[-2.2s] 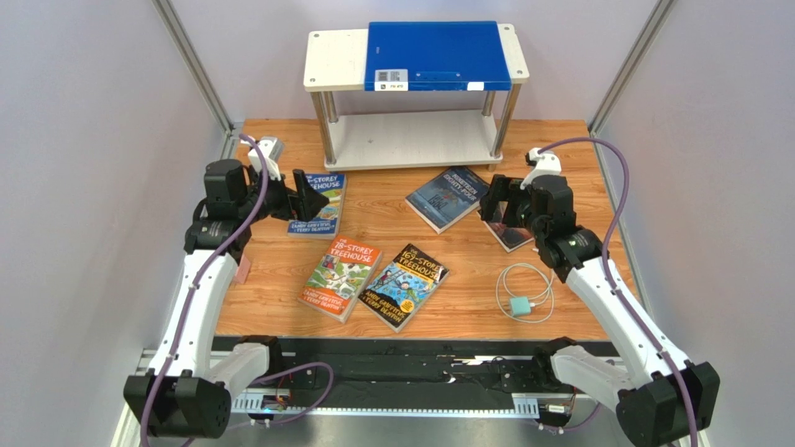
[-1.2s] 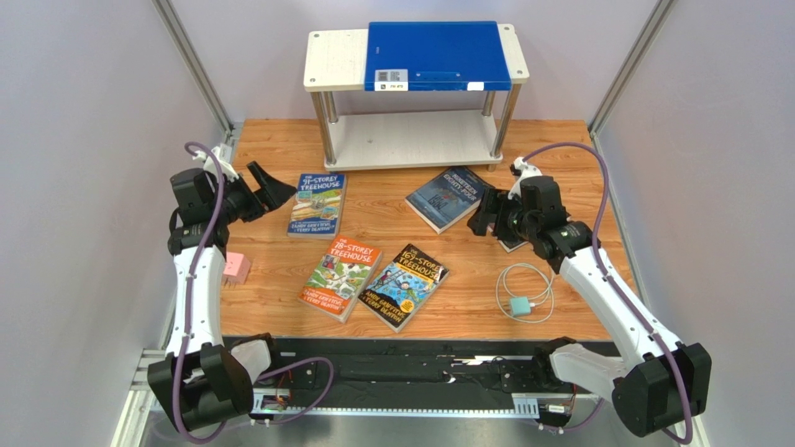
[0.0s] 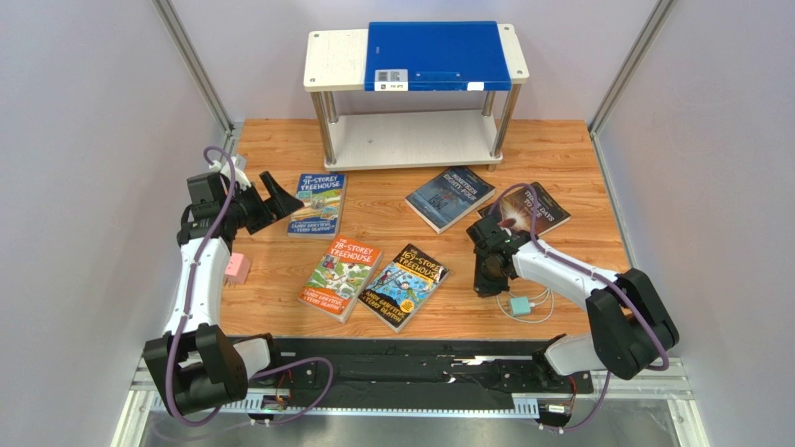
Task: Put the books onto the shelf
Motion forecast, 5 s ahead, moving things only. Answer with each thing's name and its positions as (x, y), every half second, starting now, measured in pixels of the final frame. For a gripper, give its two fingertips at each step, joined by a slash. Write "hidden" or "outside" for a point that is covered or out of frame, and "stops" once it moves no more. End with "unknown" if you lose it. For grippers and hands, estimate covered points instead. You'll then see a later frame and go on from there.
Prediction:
black Treehouse book: (404, 287) (404, 287) (404, 287) (404, 287) (404, 287) (404, 287) (404, 287) (402, 287) (390, 284) (378, 285) (371, 285)
orange Treehouse book: (340, 278) (340, 278) (340, 278) (340, 278) (340, 278) (340, 278) (340, 278) (340, 278) (337, 278) (324, 279) (312, 279)
teal charger with white cable: (523, 298) (524, 298) (530, 299) (539, 304) (552, 310) stops
robot's left gripper: (278, 217)/(302, 204) (279, 216)/(302, 203) (281, 214)/(305, 203) (282, 214)/(307, 203) (283, 213)/(307, 203) (333, 200)/(336, 200) (371, 233)/(371, 233) (388, 253)/(388, 253) (383, 262)/(383, 262) (384, 262)/(384, 262) (354, 253)/(354, 253)
robot's right gripper: (481, 295)/(481, 295) (491, 298)/(491, 298) (501, 297)/(501, 297) (526, 291)/(526, 291) (540, 284)/(540, 284) (526, 237)/(540, 248) (458, 272)/(483, 283) (412, 277)/(436, 286) (397, 265)/(419, 272) (390, 269)/(402, 273) (386, 268)/(400, 273)

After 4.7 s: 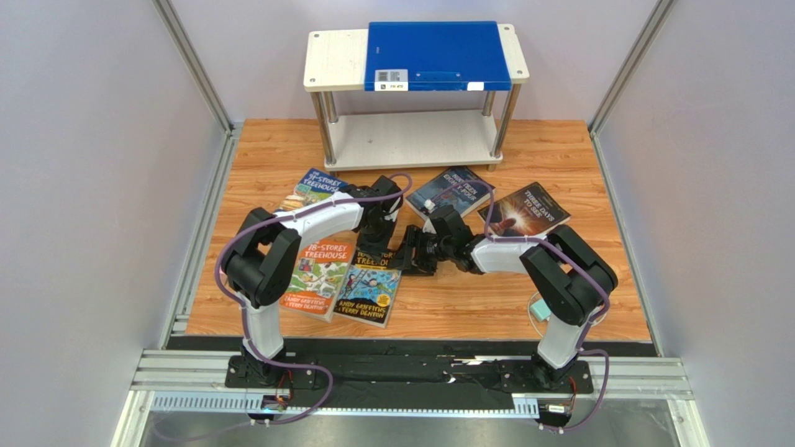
black Treehouse book: (371, 286) (371, 284) (371, 286) (375, 279) (380, 271) (396, 232) (405, 223) (409, 213) (421, 195) (432, 183) (434, 183)
orange Treehouse book: (317, 279) (307, 278) (307, 278) (303, 278) (284, 282) stops
robot's left gripper: (379, 261)/(379, 261) (340, 256)/(340, 256) (350, 269)/(350, 269) (353, 269)/(353, 269) (332, 258)/(357, 265) (348, 233)/(380, 241) (389, 237)/(392, 239) (395, 227)/(398, 229) (413, 211)/(415, 213) (422, 198)/(424, 199) (426, 201)/(427, 201)
robot's right gripper: (387, 268)/(400, 273) (386, 270)/(401, 276) (384, 278)/(396, 282) (377, 271)/(385, 273) (384, 271)/(385, 271) (405, 218)/(406, 218) (410, 220)/(410, 220) (425, 230)/(441, 225) (428, 245)/(437, 244) (433, 240)/(439, 241) (429, 226)/(434, 230)

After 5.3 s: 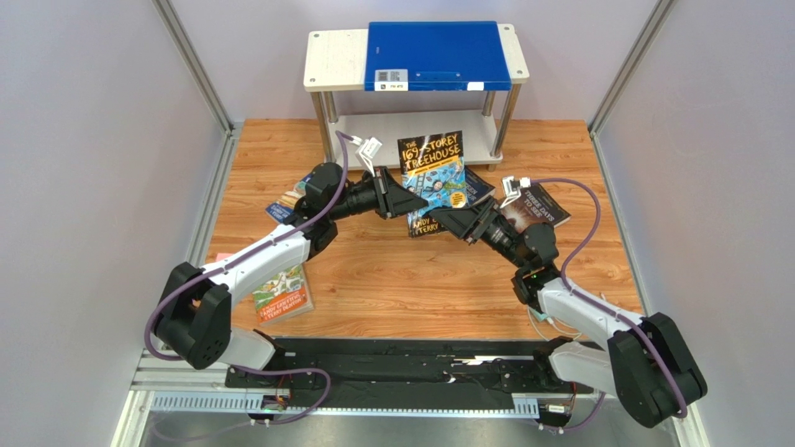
black Treehouse book: (435, 183) (420, 187) (403, 184) (378, 143) (372, 128) (365, 127) (360, 133) (367, 142) stops
robot's left gripper: (426, 201)/(428, 202) (404, 200)/(426, 202) (328, 193)/(361, 194) (321, 202)/(356, 206) (314, 202)/(349, 209) (313, 206)/(348, 215) (316, 208)/(349, 218) (320, 211)/(353, 221) (325, 214)/(357, 225) stops
robot's right gripper: (430, 212)/(434, 213) (422, 216)/(423, 217) (407, 206)/(409, 208) (382, 163)/(384, 165) (375, 148)/(377, 150) (367, 142)/(369, 143) (349, 141)/(365, 155) (361, 152)/(380, 167) (370, 168)/(391, 182) (380, 177)/(383, 179) (374, 164)/(377, 166)

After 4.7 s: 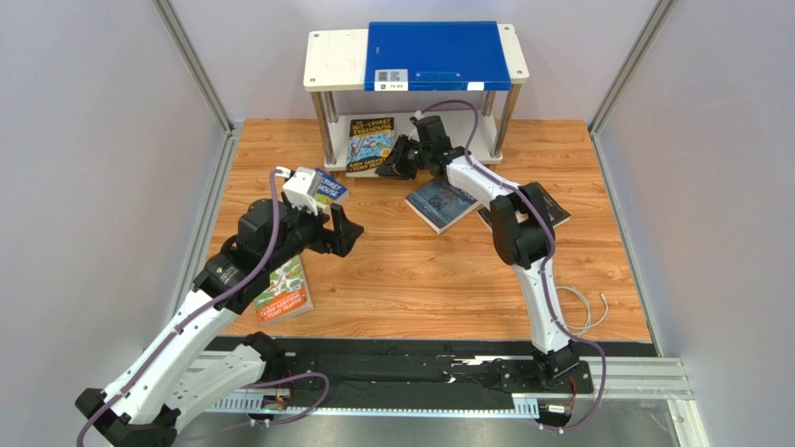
orange Treehouse book: (280, 283) (280, 283) (280, 283) (280, 283) (280, 283) (280, 283) (280, 283) (280, 282) (290, 279) (303, 273) (309, 269)
robot's left gripper: (331, 216)/(362, 227) (331, 216)/(363, 227) (331, 216)/(363, 227) (332, 232)/(332, 232) (270, 257)/(270, 257) (254, 281)/(254, 281) (253, 282)/(253, 282) (244, 288)/(244, 288) (256, 288)/(256, 288) (278, 274)/(278, 274) (282, 272)/(282, 272)
robot's right gripper: (377, 172)/(380, 174) (375, 163)/(377, 165) (380, 172)/(390, 179) (381, 189)/(405, 196) (338, 253)/(365, 249) (317, 257)/(344, 253) (306, 269)/(332, 264) (299, 270)/(325, 267) (296, 274)/(321, 271) (318, 280)/(332, 279) (320, 272)/(332, 271)

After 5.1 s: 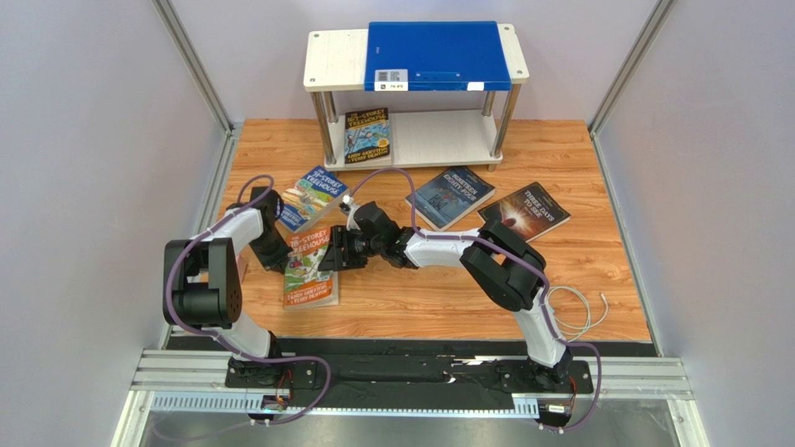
orange Treehouse book: (309, 268) (314, 263) (327, 252) (340, 209) (342, 209) (347, 200) (351, 195) (351, 194) (367, 161) (366, 147) (364, 135)
robot's left gripper: (283, 271)/(283, 271) (285, 269)/(286, 269) (281, 231)/(312, 219) (313, 218)/(336, 214) (330, 207)/(334, 207) (337, 196)/(340, 195) (342, 193)/(345, 192) (341, 190)/(344, 188) (283, 200)/(313, 190) (286, 220)/(316, 212) (289, 226)/(319, 219)
robot's right gripper: (319, 270)/(331, 269) (322, 263)/(322, 263) (342, 252)/(342, 252) (356, 215)/(356, 215) (353, 221)/(370, 218) (373, 228)/(387, 229) (359, 233)/(370, 236) (363, 230)/(364, 231) (377, 194)/(380, 195) (374, 176)/(377, 177) (369, 150)/(371, 152)

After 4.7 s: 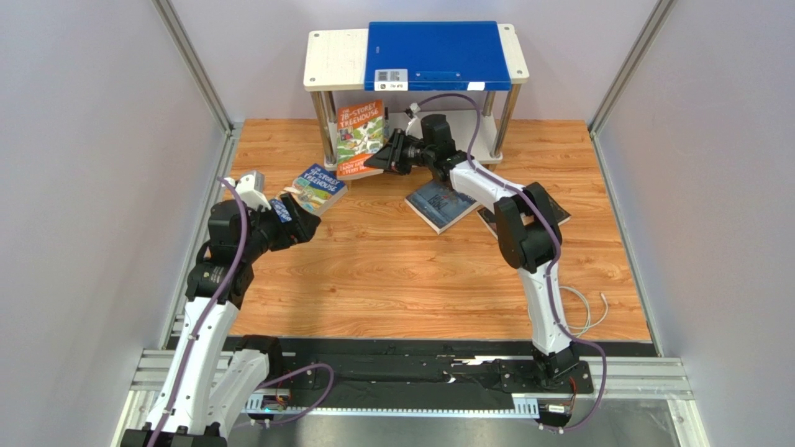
robot's left gripper: (288, 226)/(318, 218) (291, 226)/(320, 219) (294, 227)/(323, 221) (296, 228)/(324, 222) (339, 220)/(340, 220) (396, 203)/(396, 203) (403, 201)/(403, 201) (411, 187)/(411, 187) (419, 198)/(419, 198) (421, 210)/(421, 210) (421, 210)/(421, 210)
robot's right gripper: (369, 164)/(372, 165) (373, 149)/(376, 151) (372, 143)/(380, 149) (376, 148)/(390, 157) (410, 177)/(435, 186) (459, 203)/(483, 221) (454, 209)/(477, 227) (453, 208)/(475, 226) (450, 204)/(469, 220) (458, 212)/(469, 220) (463, 214)/(466, 217)

